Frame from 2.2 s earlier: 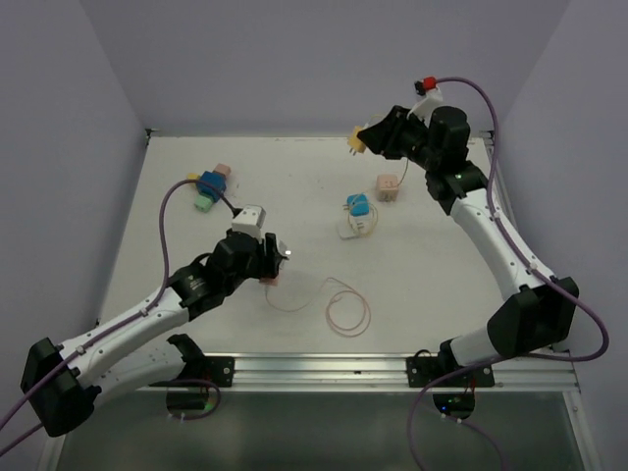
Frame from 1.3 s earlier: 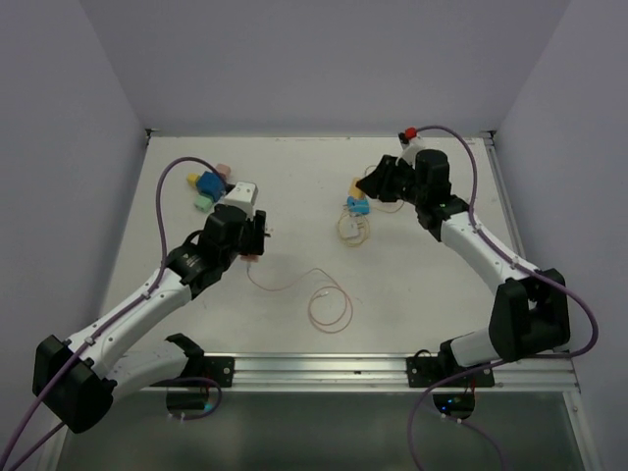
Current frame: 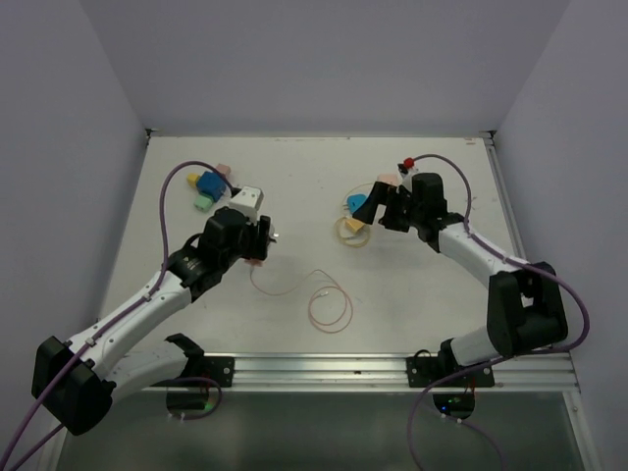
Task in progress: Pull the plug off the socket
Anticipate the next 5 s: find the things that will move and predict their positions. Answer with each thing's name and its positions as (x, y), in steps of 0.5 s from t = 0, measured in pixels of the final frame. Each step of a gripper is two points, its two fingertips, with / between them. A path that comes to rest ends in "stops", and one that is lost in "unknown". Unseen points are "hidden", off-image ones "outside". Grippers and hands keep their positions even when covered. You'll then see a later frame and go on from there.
white cube socket: (261, 237) (280, 244) (291, 250) (289, 256) (285, 258) (286, 255) (292, 247) (298, 245) (300, 245) (304, 248) (312, 257)
salmon plug with pink cable: (254, 258) (271, 262) (280, 269) (275, 272) (269, 272) (271, 270) (280, 263) (287, 263) (292, 264) (298, 266) (306, 275)
teal plug: hidden hidden hidden hidden (280, 244) (280, 240) (281, 235) (282, 234) (285, 234) (289, 239) (297, 252)
robot's left gripper: (247, 232)/(268, 238) (268, 235)/(286, 246) (282, 243)/(297, 258) (282, 245)/(296, 261) (275, 246)/(290, 261) (276, 240)/(292, 255) (277, 236)/(294, 247) (283, 236)/(300, 245) (283, 235)/(302, 242) (285, 236)/(304, 242) (268, 240)/(298, 244)
robot's right gripper: (355, 215)/(379, 220) (327, 226)/(347, 228) (298, 241)/(317, 243) (292, 245)/(306, 247) (297, 245)/(297, 245) (296, 254)/(308, 254) (301, 233)/(315, 239) (295, 227)/(310, 235) (295, 230)/(307, 239) (298, 232)/(308, 238) (307, 246)/(321, 248)

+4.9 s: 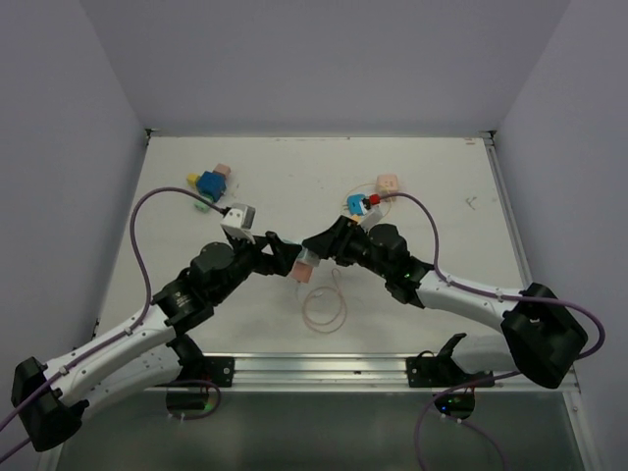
white cube socket: (309, 254) (320, 263) (318, 265) (317, 265) (328, 260) (363, 251) (375, 245) (372, 246) (371, 246) (369, 246) (363, 245)
salmon plug with pink cable: (302, 272) (314, 282) (314, 284) (314, 283) (326, 278) (361, 270) (370, 263) (368, 268) (367, 270) (364, 269) (358, 268)
teal plug: (293, 248) (307, 263) (303, 262) (302, 261) (299, 257) (296, 247) (298, 233) hidden hidden (333, 213) (333, 213)
robot's left gripper: (271, 238)/(300, 245) (278, 246)/(307, 252) (290, 260)/(310, 267) (294, 262)/(306, 267) (295, 257)/(308, 262) (283, 245)/(297, 248) (293, 226)/(307, 227) (322, 205)/(335, 206) (323, 207)/(342, 209) (300, 208)/(328, 211) (299, 227)/(328, 238)
robot's right gripper: (304, 242)/(317, 246) (310, 253)/(325, 253) (307, 256)/(322, 253) (309, 256)/(324, 252) (315, 250)/(328, 247) (352, 249)/(371, 250) (375, 234)/(393, 237) (374, 241)/(389, 245) (374, 241)/(389, 246) (373, 240)/(388, 247) (366, 239)/(379, 246)

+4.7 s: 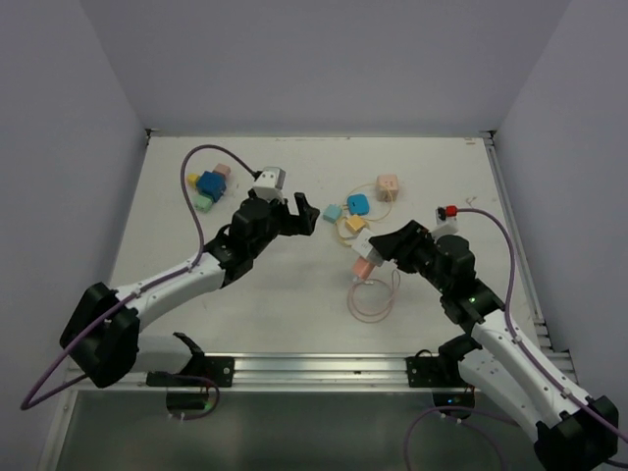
white cube socket: (368, 245) (359, 245) (355, 242) (355, 244) (357, 249) (367, 230) (383, 208) (400, 209) (409, 217) (412, 221) hidden
salmon plug with pink cable: (363, 268) (354, 268) (350, 264) (349, 266) (348, 269) (344, 288) (328, 289) hidden hidden hidden hidden
robot's left gripper: (288, 207)/(318, 211) (307, 243)/(336, 257) (328, 260)/(354, 276) (346, 261)/(358, 268) (346, 265)/(359, 271) (340, 267)/(353, 272) (326, 299)/(339, 306) (289, 198)/(304, 198) (309, 115)/(325, 115) (316, 179)/(330, 180) (323, 203)/(347, 208)
robot's right gripper: (372, 239)/(385, 246) (362, 239)/(374, 246) (359, 235)/(369, 242) (359, 238)/(369, 245) (360, 238)/(370, 245) (353, 232)/(365, 240) (385, 194)/(399, 204) (410, 202)/(426, 210) (413, 212)/(431, 220) (415, 215)/(433, 223) (414, 222)/(434, 230)

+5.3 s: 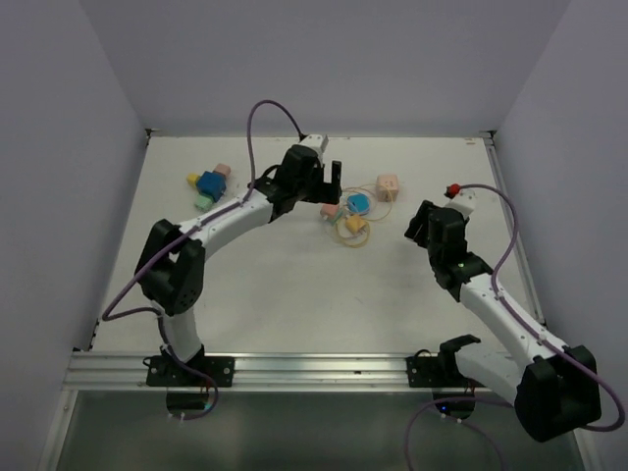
robot's left gripper: (309, 188)/(339, 192) (215, 207)/(252, 207) (183, 222)/(222, 217) (180, 222)/(219, 217) (180, 222)/(219, 217) (189, 223)/(228, 220) (211, 206)/(248, 206) (198, 188)/(228, 175) (192, 190)/(217, 174) (196, 188)/(215, 169) (201, 190)/(216, 174)
robot's right gripper: (414, 221)/(435, 228) (411, 183)/(432, 188) (406, 175)/(426, 177) (406, 184)/(426, 185) (405, 193)/(432, 195) (404, 179)/(436, 185) (403, 205)/(435, 206) (385, 230)/(416, 228) stops

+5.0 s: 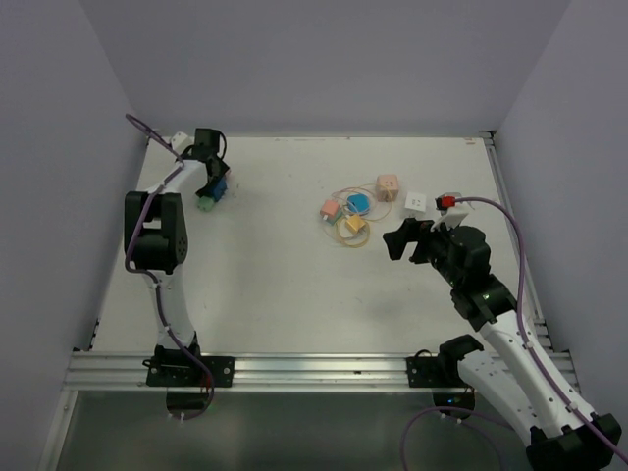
dark blue cube socket: (214, 187) (244, 224) (276, 258) (282, 267) (283, 267) (279, 267) (273, 266) (267, 265) (265, 267) (266, 273) (268, 279)
dusty pink plug: (224, 173) (260, 215) (297, 254) (303, 266) (305, 266) (310, 265) (320, 262) (341, 247) (362, 223) (368, 213) (370, 216)
green plug: (206, 203) (227, 234) (258, 263) (263, 269) (263, 269) (260, 269) (255, 269) (248, 267) (245, 267) (246, 271) (247, 275)
robot's left gripper: (201, 190)/(216, 175) (235, 220)/(257, 213) (272, 255)/(293, 257) (273, 257)/(294, 261) (272, 258)/(292, 262) (270, 261)/(289, 264) (275, 260)/(294, 263) (251, 261)/(273, 261) (257, 257)/(278, 260) (256, 263)/(276, 268) (260, 267)/(279, 274)
robot's right gripper: (385, 235)/(417, 231) (380, 238)/(410, 234) (347, 260)/(367, 260) (315, 273)/(330, 276) (301, 270)/(312, 273) (299, 268)/(302, 269) (311, 267)/(314, 268) (334, 263)/(338, 264) (365, 214)/(370, 217) (372, 206)/(376, 210) (364, 205)/(379, 218)

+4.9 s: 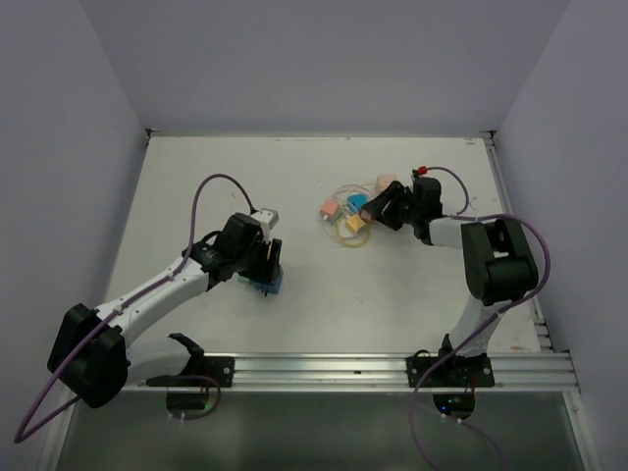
dark blue cube socket: (267, 279) (275, 281) (287, 282) (294, 282) (298, 281) (301, 280) (302, 282) (300, 285) (301, 286) (306, 287) (311, 287)
robot's left gripper: (259, 267)/(278, 273) (266, 269)/(285, 276) (279, 269)/(296, 279) (286, 268)/(303, 279) (288, 266)/(305, 277) (289, 267)/(307, 277) (290, 266)/(312, 277) (292, 266)/(315, 278) (295, 270)/(312, 279) (297, 274)/(315, 283) (307, 273)/(325, 281)
robot's right gripper: (364, 206)/(374, 215) (371, 200)/(392, 211) (321, 244)/(340, 251) (300, 253)/(317, 261) (300, 255)/(305, 258) (300, 255)/(307, 259) (302, 259)/(308, 262) (302, 261)/(309, 264) (302, 261)/(310, 265) (305, 263)/(313, 266) (319, 256)/(326, 260)

